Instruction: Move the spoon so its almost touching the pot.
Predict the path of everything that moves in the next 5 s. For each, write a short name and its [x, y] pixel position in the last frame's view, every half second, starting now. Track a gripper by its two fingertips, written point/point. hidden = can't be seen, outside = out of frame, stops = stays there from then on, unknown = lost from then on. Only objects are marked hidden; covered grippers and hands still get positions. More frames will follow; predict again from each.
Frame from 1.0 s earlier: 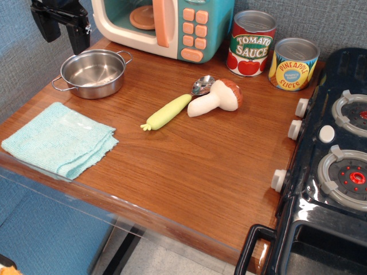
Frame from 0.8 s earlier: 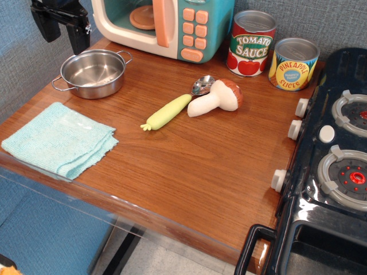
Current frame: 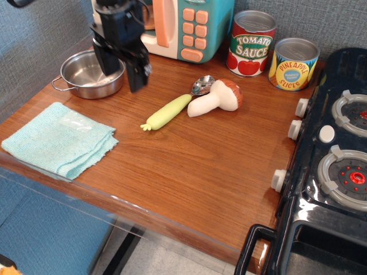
spoon with yellow-green handle: [178, 105] [178, 105] [178, 105] [160, 97] [131, 84] [121, 87] [92, 86] [116, 91] [140, 96] [140, 93] [140, 92]
black robot gripper: [111, 74]/[138, 91] [128, 102]/[153, 119] [140, 122]/[161, 137] [126, 115]/[140, 125] [96, 104]/[110, 112] [85, 105]/[99, 114] [53, 104]/[66, 113] [79, 108]/[92, 117] [106, 113]/[119, 121] [106, 110]/[128, 124] [90, 77]/[119, 92]

